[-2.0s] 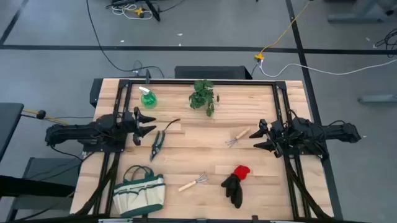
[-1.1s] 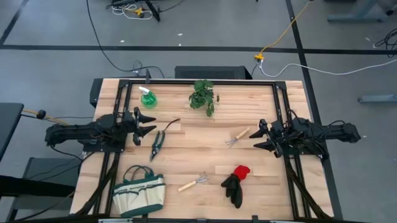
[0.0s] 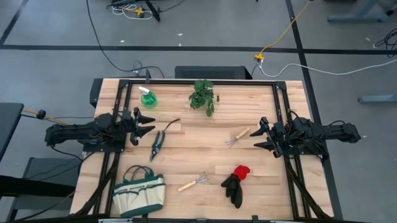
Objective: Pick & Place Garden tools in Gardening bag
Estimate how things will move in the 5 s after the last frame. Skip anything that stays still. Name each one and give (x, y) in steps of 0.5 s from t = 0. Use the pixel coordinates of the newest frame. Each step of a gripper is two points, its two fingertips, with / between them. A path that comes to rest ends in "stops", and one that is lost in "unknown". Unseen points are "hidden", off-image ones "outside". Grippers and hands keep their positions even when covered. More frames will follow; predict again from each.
robot's left gripper: (156, 120)/(155, 127) (157, 124)/(157, 130) (148, 140)/(151, 146) (139, 153)/(143, 158) (131, 164)/(137, 170) (127, 166)/(133, 172) (127, 166)/(133, 171) (130, 165)/(136, 170) (132, 166)/(137, 171) (131, 169)/(135, 172) (132, 171)/(133, 171)

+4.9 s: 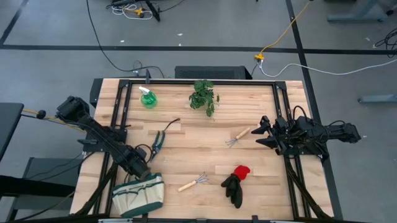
cream and green gardening bag: (138, 194) (140, 194) (144, 181) (151, 164) (164, 146) (177, 140) (192, 140) (199, 139) (201, 139) stops
robot's left gripper: (132, 171)/(133, 171) (134, 169)/(134, 169) (137, 157)/(137, 157) (142, 142)/(142, 142) (156, 130)/(156, 130) (170, 125)/(170, 126) (187, 128)/(187, 128) (195, 125)/(195, 125) (199, 126)/(199, 126) stops
robot's right gripper: (255, 140)/(251, 132) (255, 140)/(251, 132) (255, 140)/(251, 132) (255, 139)/(251, 131) (255, 139)/(251, 131) (255, 139)/(251, 131) (255, 139)/(251, 131) (254, 134)/(251, 126) (252, 132)/(250, 124) (252, 128)/(250, 120) (235, 127)/(236, 118)

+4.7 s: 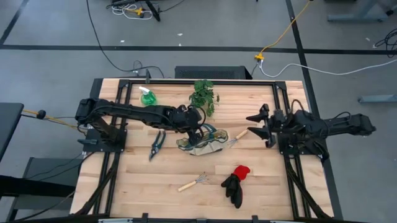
robot's right gripper: (247, 128)/(246, 118) (230, 127)/(230, 118) (223, 126)/(224, 116) (219, 131)/(220, 123) (217, 131)/(218, 124) (215, 133)/(215, 126) (212, 132)/(212, 126) (212, 131)/(212, 130) stops

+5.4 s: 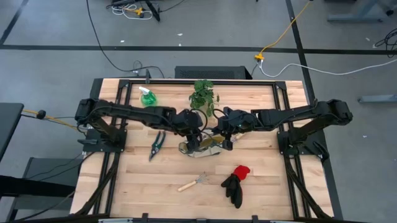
cream and green gardening bag: (203, 143) (202, 143) (202, 143) (202, 143) (202, 143) (202, 142) (203, 140) (204, 136) (205, 133) stops
robot's left gripper: (200, 133)/(201, 136) (199, 132)/(200, 135) (199, 134)/(200, 136) (197, 135)/(198, 137) (197, 137)/(198, 137) (197, 141)/(197, 141) (197, 144)/(197, 144) (198, 146)/(198, 146) stops
robot's right gripper: (212, 130)/(212, 130) (212, 130)/(212, 130) (212, 130)/(212, 130) (212, 130)/(212, 130) (212, 129)/(212, 129) (213, 124)/(213, 124) (214, 118)/(214, 118) (216, 112)/(216, 112) (217, 106)/(217, 106) stops

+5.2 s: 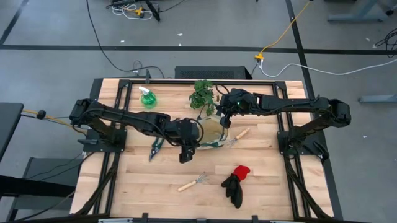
robot's left gripper: (199, 146)/(199, 147) (200, 133)/(201, 139) (199, 117)/(201, 122) (204, 124)/(205, 128) (204, 129)/(205, 134) (205, 137)/(205, 141) (205, 146)/(204, 150) (204, 142)/(204, 146) (203, 141)/(203, 145) (203, 135)/(203, 139) (202, 134)/(202, 138)

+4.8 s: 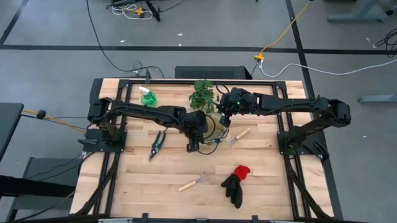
robot's left gripper: (202, 136)/(202, 140) (201, 126)/(202, 131) (198, 121)/(199, 125) (197, 114)/(198, 119) (198, 116)/(199, 121) (199, 121)/(200, 125) (202, 127)/(202, 129) (202, 134)/(203, 136) (202, 144)/(202, 146) (204, 134)/(204, 137) (204, 128)/(204, 131)

